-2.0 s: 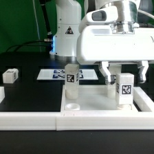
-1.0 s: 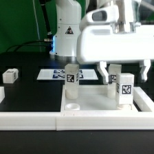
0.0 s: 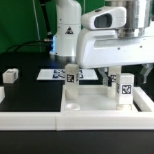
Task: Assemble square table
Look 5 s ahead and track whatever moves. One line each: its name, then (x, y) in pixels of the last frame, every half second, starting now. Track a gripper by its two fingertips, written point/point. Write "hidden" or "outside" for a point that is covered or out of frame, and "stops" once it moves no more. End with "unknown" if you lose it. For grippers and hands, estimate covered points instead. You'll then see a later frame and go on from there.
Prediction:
white table leg with tags: (125, 91) (125, 91) (124, 92) (124, 92) (127, 93) (133, 93) (137, 93) stops
white square tabletop: (97, 101) (97, 101) (97, 101) (97, 101) (100, 101) (104, 101) (107, 101) (109, 101) stops
white table leg with tags: (72, 80) (72, 80) (72, 80) (72, 80) (74, 80) (79, 80) (82, 80) (83, 80) stops
white table leg with tags: (114, 80) (114, 80) (114, 80) (114, 80) (117, 80) (121, 80) (124, 80) stops
gripper: (110, 86)/(139, 83) (118, 85)/(132, 84) (118, 86)/(133, 86) (118, 86)/(133, 86) (118, 86)/(132, 87) (130, 86)/(140, 89) (131, 86)/(138, 89) (134, 87)/outside (125, 88)/outside (125, 91)/(153, 88) (130, 90)/(147, 89)

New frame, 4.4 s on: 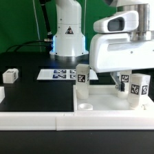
gripper: (123, 91)/(152, 88) (129, 91)/(147, 89) (131, 90)/(145, 90) (130, 91)/(142, 93) (131, 90)/(137, 93) (127, 87)/(151, 93) (125, 88)/outside (126, 89)/(152, 88) (131, 89)/(146, 89) (132, 89)/(141, 92) (137, 88)/(142, 92)

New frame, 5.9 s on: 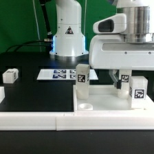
white table leg with tags: (83, 80) (83, 80) (82, 80) (83, 80) (83, 79) (83, 80) (83, 80) (83, 80) (83, 79) (83, 78) (83, 76)
white table leg with tags: (125, 80) (125, 80) (124, 80) (125, 80) (125, 80) (125, 80) (125, 80) (125, 80) (125, 79) (125, 79) (125, 77)
gripper: (122, 88)/(153, 91) (121, 90)/(151, 89) (129, 89)/(143, 90) (132, 90)/(141, 93) (139, 89)/(142, 94) (132, 86)/(152, 94) (123, 90)/(153, 93) (128, 92)/(153, 92) (132, 92)/(145, 94) (136, 90)/(140, 95) (136, 90)/(134, 95)

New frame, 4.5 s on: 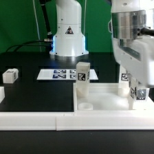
white table leg with tags: (139, 95) (136, 95) stops
gripper: (136, 90)/(140, 95) (136, 90)/(134, 95) (134, 85)/(139, 96) (138, 55)/(147, 61) (137, 58)/(146, 65) (131, 59)/(142, 66) (100, 45)/(120, 45) (89, 48)/(114, 47) (40, 51)/(65, 48) (13, 56)/(37, 53) (9, 61)/(32, 58)

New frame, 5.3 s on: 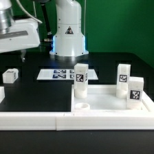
white table leg with tags: (11, 76) (11, 76) (11, 76) (11, 76) (11, 76) (10, 76) (11, 68) (11, 60) (9, 58) (14, 55) (27, 53)
gripper: outside/(19, 62) outside/(21, 63) outside/(18, 69) outside/(17, 71) outside/(19, 74) (4, 74)/(14, 74) (5, 74)/(13, 74) (6, 60)/(15, 60) (3, 58)/(13, 57) (14, 49)/(25, 50) (10, 53)/(22, 54)

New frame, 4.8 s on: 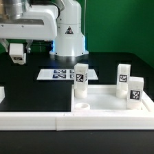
white table leg with tags: (18, 54) (42, 52) (57, 51) (67, 51) (80, 68) (82, 78) (82, 84) (82, 87) (82, 90) (82, 91) (82, 91)
gripper: (11, 52)/(23, 52) (25, 51)/(37, 52) (61, 44)/(75, 45) (61, 46)/(75, 46) (74, 61)/(88, 62) (77, 73)/(91, 74) (77, 78)/(90, 79) (78, 83)/(92, 85) (75, 84)/(94, 86) (70, 84)/(99, 87) (69, 83)/(99, 87)

